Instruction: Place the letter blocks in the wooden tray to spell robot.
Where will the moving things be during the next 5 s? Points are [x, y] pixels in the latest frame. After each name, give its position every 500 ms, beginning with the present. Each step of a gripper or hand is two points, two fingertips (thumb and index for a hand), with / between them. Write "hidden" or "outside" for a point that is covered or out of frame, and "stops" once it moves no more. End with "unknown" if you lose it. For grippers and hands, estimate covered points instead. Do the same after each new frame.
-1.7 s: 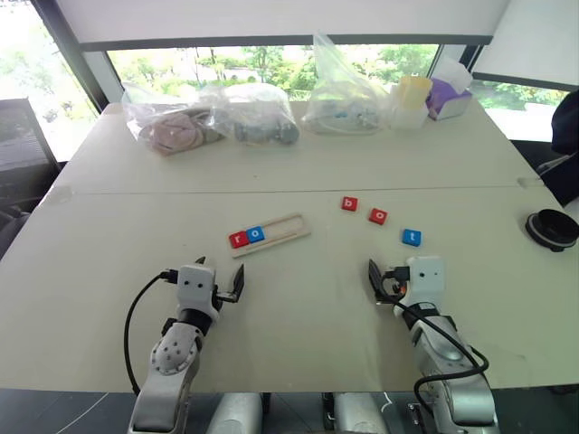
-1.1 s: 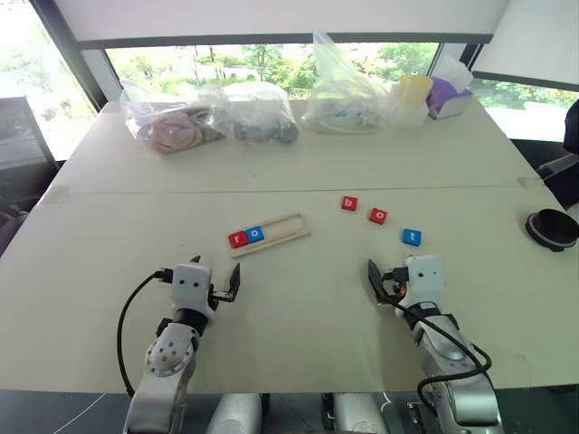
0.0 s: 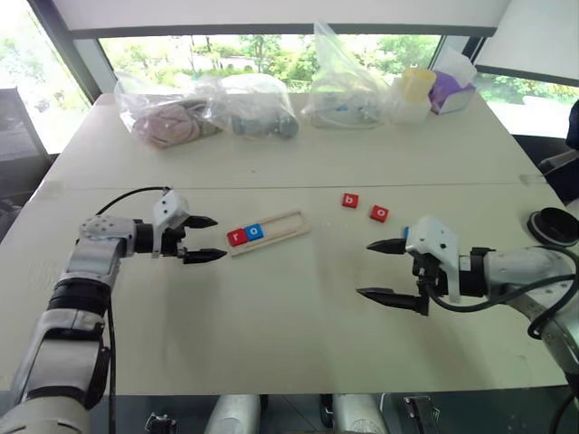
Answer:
wooden tray: [267, 233] [269, 232] [269, 233] [268, 233] [289, 253] [310, 272] [322, 284] [320, 283] [318, 283] [316, 282] [312, 281]
red letter r block: [237, 237] [238, 236] [238, 237] [238, 239] [257, 254] [275, 269] [286, 278] [285, 280] [283, 281] [280, 280] [277, 280]
blue letter o block: [254, 232] [255, 231] [256, 232] [255, 233] [275, 251] [295, 268] [306, 279] [305, 279] [303, 279] [299, 279] [297, 278]
round black lid: [555, 228] [556, 229] [553, 227] [550, 226] [551, 227] [553, 228] [552, 228] [549, 227] [546, 225] [542, 222] [540, 219]
left gripper: [218, 223]/[227, 253] [231, 225]/[239, 255] [234, 227]/[242, 256] [235, 229]/[243, 257] [256, 242]/[260, 273] [277, 256]/[277, 289] [287, 264]/[285, 300] [282, 264]/[279, 302] [276, 263]/[274, 304] [232, 234]/[243, 270] [227, 221]/[245, 254]
right gripper: [356, 290]/[366, 248] [353, 290]/[365, 247] [352, 286]/[366, 243] [352, 282]/[367, 239] [352, 280]/[368, 237] [353, 279]/[369, 236] [352, 278]/[369, 235] [351, 278]/[368, 235] [350, 278]/[366, 235] [333, 227]/[358, 197] [318, 188]/[356, 179]

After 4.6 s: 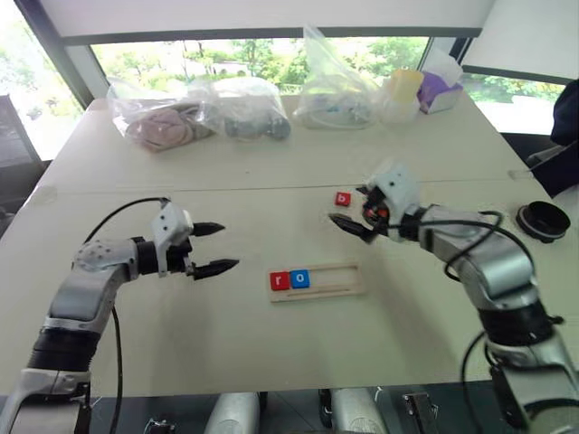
wooden tray: [316, 282] [311, 281] [308, 281] [305, 281] [304, 281] [305, 281] [305, 281] [304, 281] [305, 280] [310, 282] [311, 281]
red letter b block: [343, 199] hidden hidden hidden hidden [344, 179] [367, 204] [391, 243] [405, 270] [411, 274] [412, 275]
red letter o block: [371, 212] hidden hidden hidden hidden hidden [359, 209] [359, 208] [360, 208] [365, 210] [366, 209]
round black lid: [542, 222] [539, 218] [534, 215] [528, 211] [527, 211] [528, 212] [528, 212] [527, 212] [528, 212] [536, 216] [537, 216]
left gripper: [225, 227]/[239, 261] [227, 220]/[246, 252] [229, 217]/[247, 252] [232, 211]/[248, 250] [235, 210]/[252, 249] [238, 211]/[257, 249] [247, 215]/[262, 255] [258, 220]/[268, 262] [266, 223]/[273, 266] [262, 221]/[271, 262] [261, 222]/[269, 265]
right gripper: [328, 215]/[356, 188] [315, 181]/[356, 177] [310, 185]/[349, 183] [308, 191]/[345, 190] [316, 189]/[348, 187] [329, 184]/[353, 180] [358, 208]/[378, 203] [382, 247]/[401, 241] [388, 270]/[425, 251] [412, 299]/[418, 258] [404, 296]/[414, 259]

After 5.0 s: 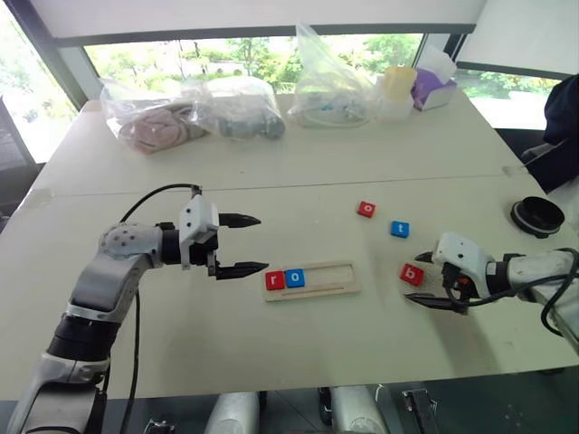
red letter b block: [412, 275] [401, 270] [346, 273] [322, 276] [313, 278] [312, 276] stops
left gripper: [261, 222]/[269, 265] [261, 221]/[269, 263] [261, 226]/[269, 270] [252, 241]/[258, 287] [252, 240]/[258, 286] [252, 238]/[260, 284] [254, 237]/[261, 283] [255, 236]/[263, 282] [255, 234]/[264, 280] [256, 232]/[264, 277] [256, 230]/[264, 276]
right gripper: [404, 296]/[414, 259] [396, 281]/[405, 261] [346, 284]/[346, 262] [323, 286]/[320, 265] [316, 288]/[313, 267] [314, 286]/[311, 265] [314, 284]/[311, 264] [313, 283]/[310, 262] [319, 261]/[326, 241] [328, 218]/[355, 210] [336, 194]/[372, 192]

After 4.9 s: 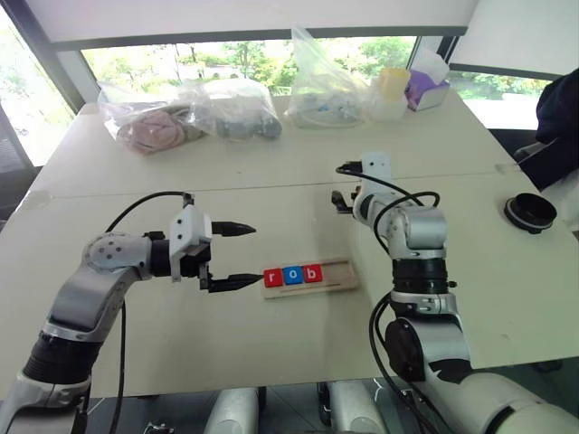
red letter o block: hidden hidden hidden [396, 235] [404, 258] [396, 267] [397, 272] [388, 269] [367, 268] [345, 267] [333, 269]
right gripper: [334, 193]/[372, 192] [343, 197]/[375, 196] [352, 202]/[377, 199] [386, 237]/[406, 232] [393, 260]/[415, 254] [377, 264]/[414, 254] [382, 288]/[399, 261] [382, 289]/[388, 252] [363, 284]/[365, 254] [343, 280]/[341, 256] [333, 280]/[328, 260]

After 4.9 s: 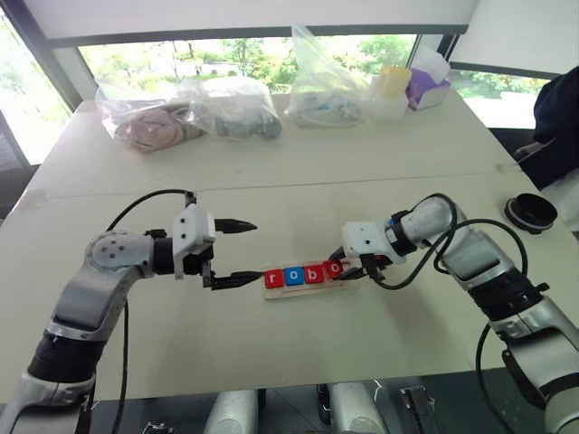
blue letter t block: [396, 227] [394, 226] [394, 226] [394, 226] hidden [394, 225] [394, 225] [397, 238] [402, 259] [398, 266] [395, 269]
right gripper: [333, 279]/[328, 259] [332, 281]/[327, 260] [330, 285]/[324, 253] [326, 284]/[320, 244] [331, 265]/[328, 225] [351, 230]/[365, 198] [369, 228]/[400, 213] [383, 240]/[413, 233] [394, 263]/[413, 256] [393, 275]/[407, 258] [396, 286]/[401, 254]

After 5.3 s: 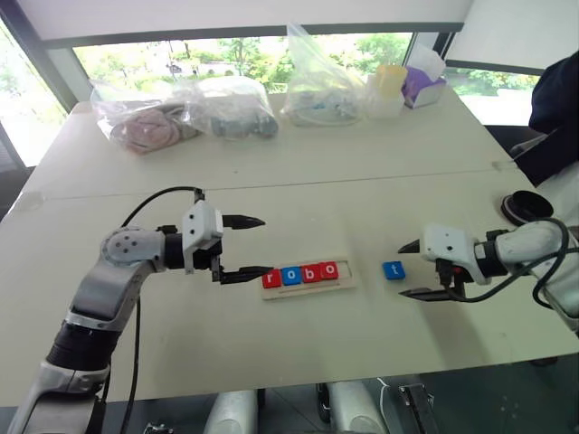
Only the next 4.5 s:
blue letter t block: [394, 270] [395, 270] [386, 268] [360, 262] [353, 266] [347, 268] [343, 268] stops
round black lid: [527, 210] [529, 211] [528, 211] [530, 211] [529, 211] [528, 211] [528, 211] [527, 211] [555, 197] hidden
right gripper: [398, 293]/[397, 252] [394, 290]/[394, 253] [388, 278]/[388, 259] [362, 272]/[361, 252] [354, 276]/[352, 256] [349, 278]/[346, 258] [345, 278]/[342, 258] stops
human hand: outside outside outside outside outside outside outside [552, 205]/[538, 230] [566, 191]/[544, 211] outside

